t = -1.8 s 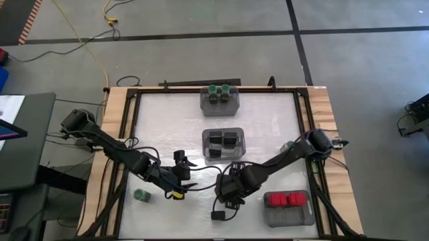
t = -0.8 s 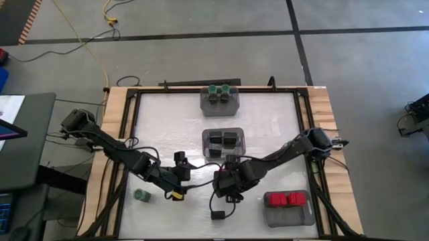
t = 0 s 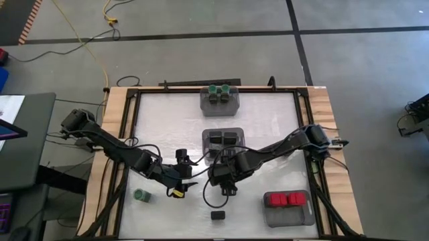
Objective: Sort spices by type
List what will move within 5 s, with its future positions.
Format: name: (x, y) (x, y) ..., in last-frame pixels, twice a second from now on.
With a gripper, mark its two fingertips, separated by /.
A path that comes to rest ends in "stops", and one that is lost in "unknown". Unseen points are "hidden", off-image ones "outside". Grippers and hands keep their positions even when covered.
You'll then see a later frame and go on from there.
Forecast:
robot's left gripper: (199, 166)/(198, 182) (198, 166)/(198, 182) (199, 162)/(200, 178) (201, 157)/(202, 173) (202, 152)/(203, 168) (202, 152)/(202, 167) stops

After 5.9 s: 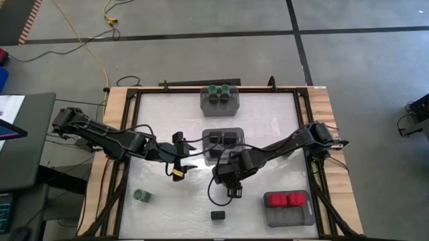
robot's right gripper: (230, 184)/(231, 174) (232, 179)/(233, 168) (244, 183)/(245, 171) (252, 191)/(253, 179) (254, 195)/(256, 182) (265, 203)/(266, 190) (287, 216)/(288, 203) (303, 220)/(303, 206) (301, 221)/(300, 208) stops

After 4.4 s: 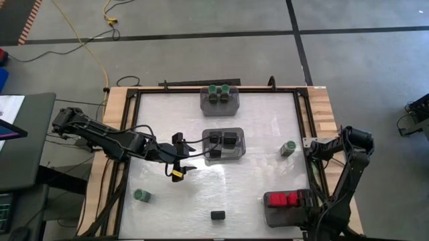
robot's left gripper: (196, 151)/(197, 167) (196, 151)/(197, 167) (196, 151)/(197, 167) (196, 151)/(197, 167) (196, 151)/(197, 167) (196, 151)/(197, 167) (197, 150)/(197, 166) (197, 147)/(197, 163) (195, 144)/(195, 160) (194, 144)/(196, 160) (194, 138)/(200, 152)
robot's right gripper: (298, 219)/(297, 207) (299, 220)/(297, 208) (299, 222)/(297, 209) (299, 223)/(297, 208) (305, 223)/(302, 206) (277, 189)/(280, 172) (255, 155)/(264, 144) (241, 155)/(249, 144) (230, 156)/(234, 144) (245, 159)/(247, 146) (262, 163)/(262, 149)

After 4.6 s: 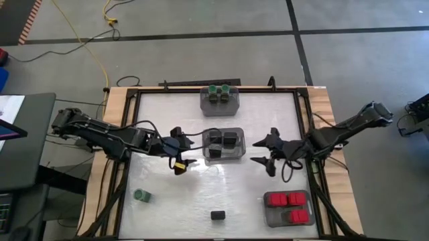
green-lidded spice jar: (142, 195) (142, 195) (142, 195) (142, 195) hidden hidden (142, 195) hidden hidden hidden (183, 169)
robot's left gripper: (194, 144)/(196, 160) (195, 137)/(201, 152) (195, 140)/(201, 155) (170, 165)/(174, 181) (153, 178)/(151, 196) (146, 181)/(143, 199) (146, 185)/(141, 203) (147, 187)/(140, 205) (146, 192)/(141, 206) (143, 194)/(140, 203) (163, 182)/(164, 191)
robot's right gripper: (249, 159)/(252, 146) (264, 166)/(264, 151) (266, 168)/(266, 154) (266, 168)/(266, 154) (263, 162)/(265, 148) (262, 156)/(264, 144) (261, 153)/(264, 141) stops

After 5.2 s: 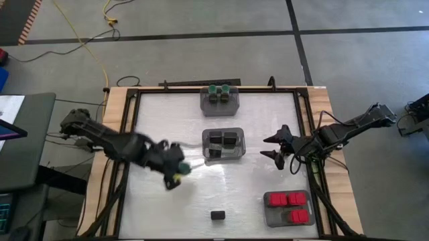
green-lidded spice jar: (183, 169) (200, 114) (217, 94) hidden hidden hidden hidden (214, 105) stops
robot's left gripper: (178, 165)/(181, 174) (195, 110)/(199, 118) (212, 87)/(214, 95) (213, 101)/(213, 108) (212, 105)/(212, 112) (214, 103)/(215, 111) (214, 103)/(215, 111) (214, 102)/(215, 112) (217, 97)/(218, 106) (217, 93)/(218, 103) (217, 86)/(219, 97)
robot's right gripper: (260, 152)/(263, 141) (260, 152)/(263, 141) (258, 143)/(263, 133) (257, 137)/(264, 129) stops

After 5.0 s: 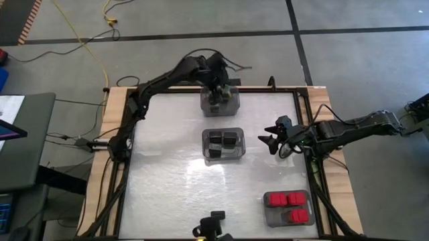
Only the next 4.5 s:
robot's left gripper: (217, 86)/(219, 97) (211, 87)/(215, 99) (207, 114)/(210, 126) (187, 129)/(191, 139) stops
robot's right gripper: (258, 137)/(264, 129) (257, 137)/(263, 129) (257, 137)/(264, 128) (256, 136)/(264, 126) (262, 133)/(272, 124) (276, 129)/(290, 126) (276, 134)/(292, 134) (280, 138)/(296, 137) stops

